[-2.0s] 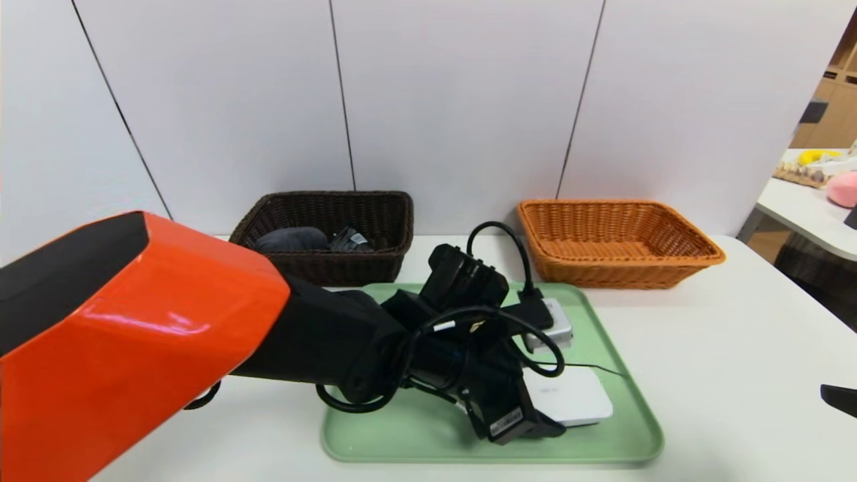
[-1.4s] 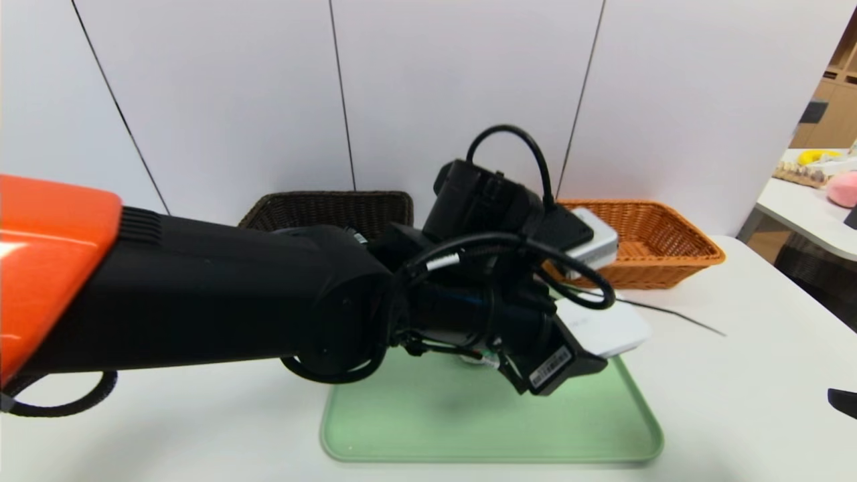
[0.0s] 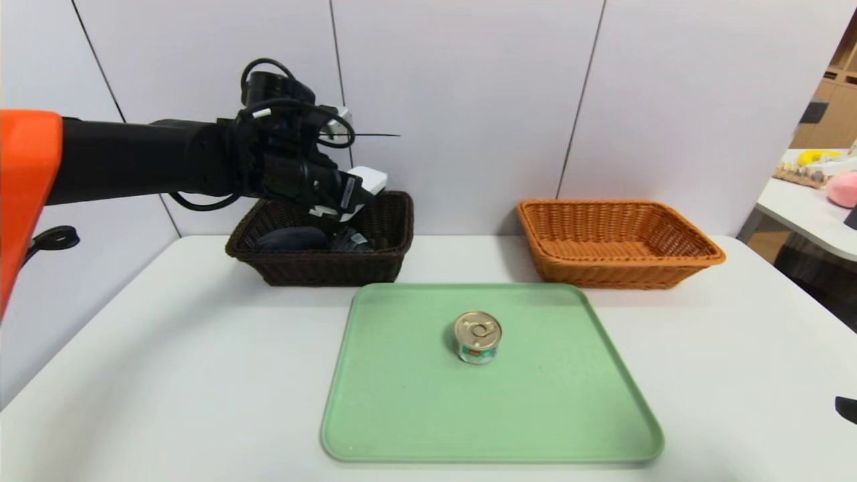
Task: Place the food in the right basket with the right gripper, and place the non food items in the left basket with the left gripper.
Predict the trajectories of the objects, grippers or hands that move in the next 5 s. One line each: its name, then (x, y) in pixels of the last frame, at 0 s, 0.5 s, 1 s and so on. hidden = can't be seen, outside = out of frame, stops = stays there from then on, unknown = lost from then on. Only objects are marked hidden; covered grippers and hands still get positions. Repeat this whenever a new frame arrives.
white flat box: (360, 191) (354, 204) (346, 216) (332, 238) stops
robot's left gripper: (350, 190) (344, 203) (344, 209) (343, 203) (307, 167) (202, 195) (62, 261) (33, 313) (37, 334) (39, 345) (37, 347)
robot's right gripper: outside outside outside outside outside (740, 344) (636, 383) (584, 366) (548, 360) (549, 373) (526, 367)

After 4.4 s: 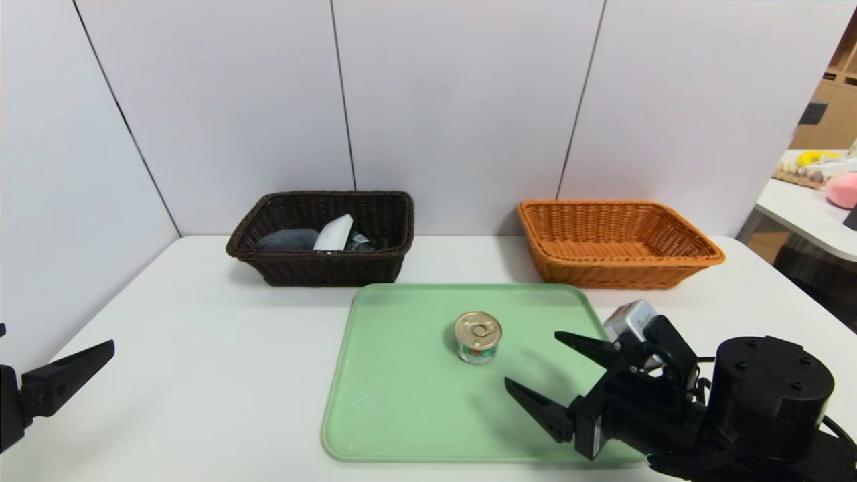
small food can: (478, 337) (478, 337) (478, 337) (478, 337) (478, 337) (478, 337) (478, 337) (481, 335) (484, 333) (486, 330) (488, 322)
robot's left gripper: (40, 343) (37, 346) (39, 351) (40, 352) (43, 353) (47, 355) (53, 356) (54, 358) (54, 358) stops
robot's right gripper: (549, 373) (532, 364) (510, 362) (498, 356) (491, 352) (484, 348) (483, 340) stops

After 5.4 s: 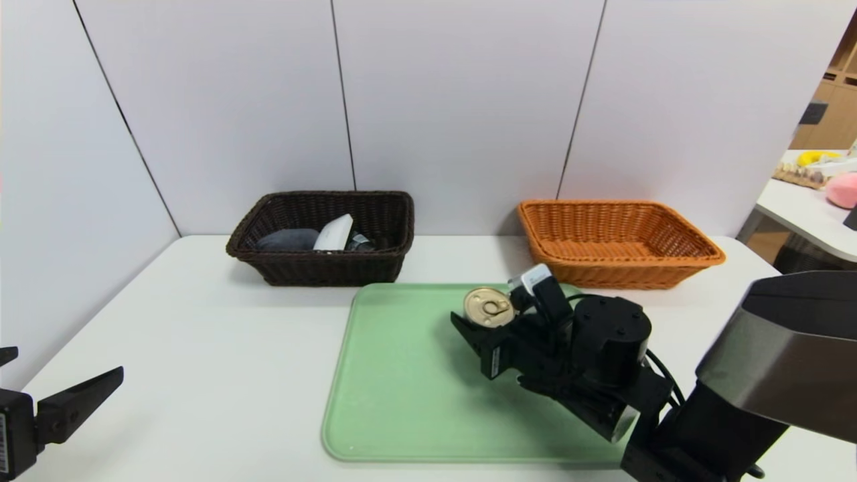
small food can: (489, 315) (525, 233) (614, 179) (627, 182) (625, 193) (616, 206) (610, 218) (605, 231) (605, 245) (605, 253) (604, 254)
robot's left gripper: (52, 368) (58, 378) (64, 379) (70, 368) (75, 363) (69, 364) (67, 365) (62, 376) (63, 377) (63, 377) (56, 322)
robot's right gripper: (480, 320) (513, 248) (617, 181) (647, 187) (632, 205) (620, 217) (615, 232) (609, 241) (606, 239) (605, 239) (630, 180)

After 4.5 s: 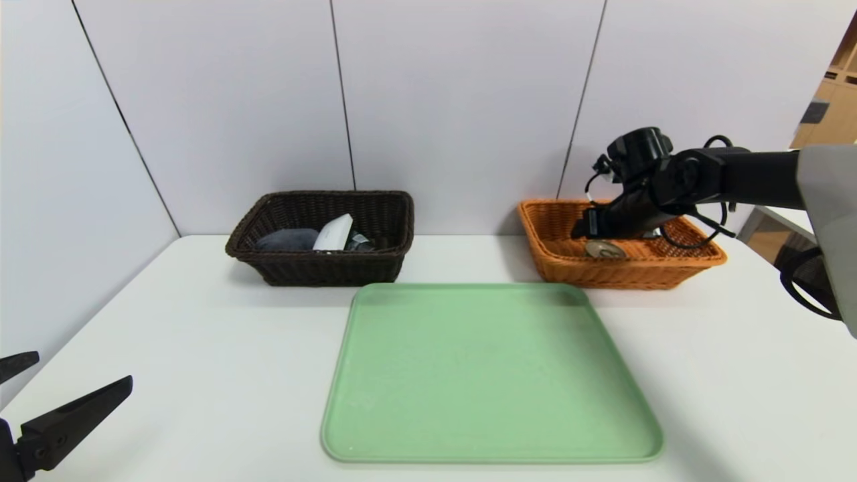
robot's left gripper: (63, 376) (56, 318) (35, 302) outside outside outside outside outside outside outside outside
robot's right gripper: (605, 238) (634, 174) (768, 185) outside outside outside outside outside outside stops

